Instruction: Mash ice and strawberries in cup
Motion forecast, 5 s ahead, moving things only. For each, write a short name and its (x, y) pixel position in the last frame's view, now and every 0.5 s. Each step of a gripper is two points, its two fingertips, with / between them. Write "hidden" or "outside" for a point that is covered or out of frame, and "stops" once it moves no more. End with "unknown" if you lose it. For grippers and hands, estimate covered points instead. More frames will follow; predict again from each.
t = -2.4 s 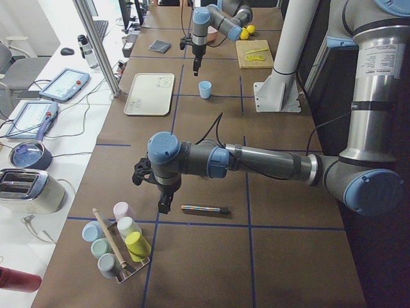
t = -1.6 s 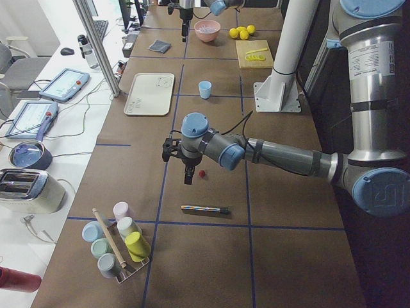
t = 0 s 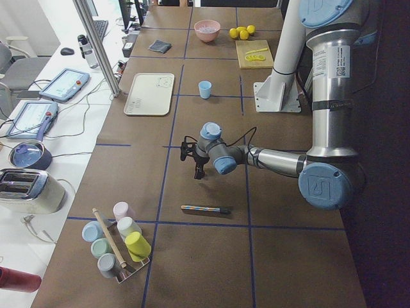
robot's left gripper: (196, 178)/(197, 163) (197, 180)/(198, 165) (199, 182)/(200, 166) (201, 181)/(201, 167) (201, 179)/(201, 168) (202, 172)/(202, 167) (205, 148)/(205, 143) (200, 113)/(200, 108) (204, 89)/(204, 85) (204, 84)/(203, 80) (204, 85)/(204, 81)
robot's right gripper: (191, 8)/(189, 3) (192, 7)/(190, 2) (192, 7)/(190, 2) (192, 7)/(190, 2) (192, 7)/(190, 2) (192, 7)/(191, 2) (194, 6)/(192, 1) (199, 6)/(197, 1) (202, 6)/(200, 1) stops

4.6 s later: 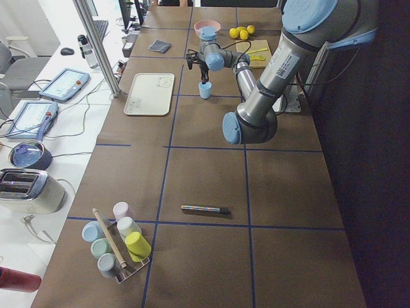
robot's left gripper: (204, 84)/(203, 80) (204, 85)/(204, 81) (205, 84)/(204, 81) (205, 85)/(204, 77) (205, 86)/(204, 74) (201, 87)/(200, 75) (192, 100)/(192, 88) (183, 126)/(186, 113) (178, 167)/(183, 152) (181, 199)/(185, 182) (183, 216)/(185, 198)

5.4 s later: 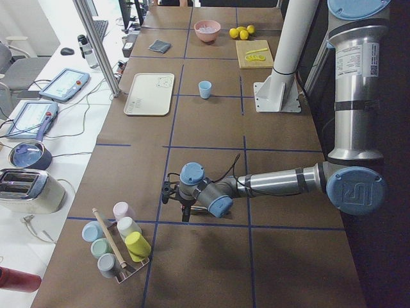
steel muddler with black tip: (205, 209) (205, 209) (205, 209) (205, 209) (205, 207) (198, 189) (184, 156) (176, 127) (172, 104) (169, 81) (182, 73)
robot's left gripper: (186, 218)/(187, 199) (190, 218)/(192, 200) (194, 219)/(195, 201) (195, 218)/(196, 200) (194, 213)/(195, 204) (192, 201)/(193, 195) (175, 155)/(177, 150) (157, 113)/(160, 109) (153, 83)/(157, 79) (170, 67)/(173, 63) (183, 64)/(186, 60)

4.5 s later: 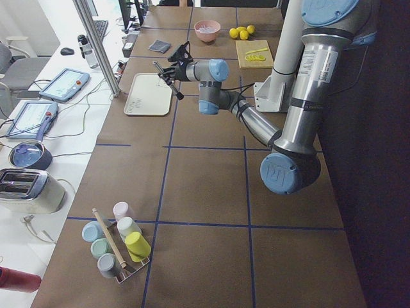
steel muddler with black tip: (168, 80) (182, 73) (195, 65) (197, 65) (198, 66) (198, 68) (199, 71) (200, 74) (200, 72) (201, 69) (193, 66)
robot's left gripper: (171, 67)/(174, 63) (184, 64)/(186, 60) (188, 60)/(190, 57) (192, 61)/(195, 57) (192, 62)/(195, 58) (192, 65)/(195, 62) (193, 67)/(195, 64) (194, 69)/(197, 66) (195, 69)/(197, 66) (194, 63)/(197, 60) (191, 54)/(194, 51)

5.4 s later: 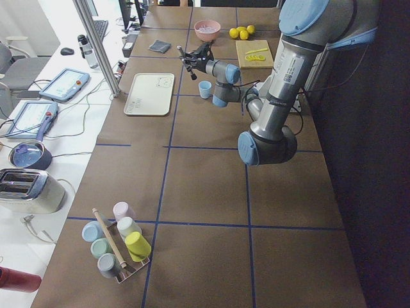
steel muddler with black tip: (187, 63) (178, 85) (168, 108) (174, 137) (184, 166) (193, 193) (195, 200) (195, 205) (195, 208) stops
robot's left gripper: (180, 58)/(183, 54) (165, 79)/(168, 74) (158, 108)/(158, 103) (163, 138)/(163, 132) (177, 174)/(177, 169) (183, 197)/(184, 191) (185, 209)/(186, 203) (184, 212)/(185, 206) (184, 213)/(185, 204) (182, 214)/(185, 196) (179, 215)/(184, 196)

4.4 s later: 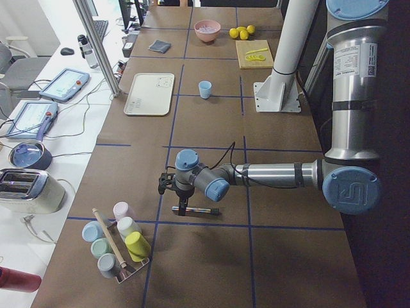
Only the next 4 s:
robot's left gripper: (182, 215)/(185, 197) (180, 215)/(185, 196) (180, 216)/(186, 196) (184, 220)/(188, 196) (185, 223)/(189, 199) stops

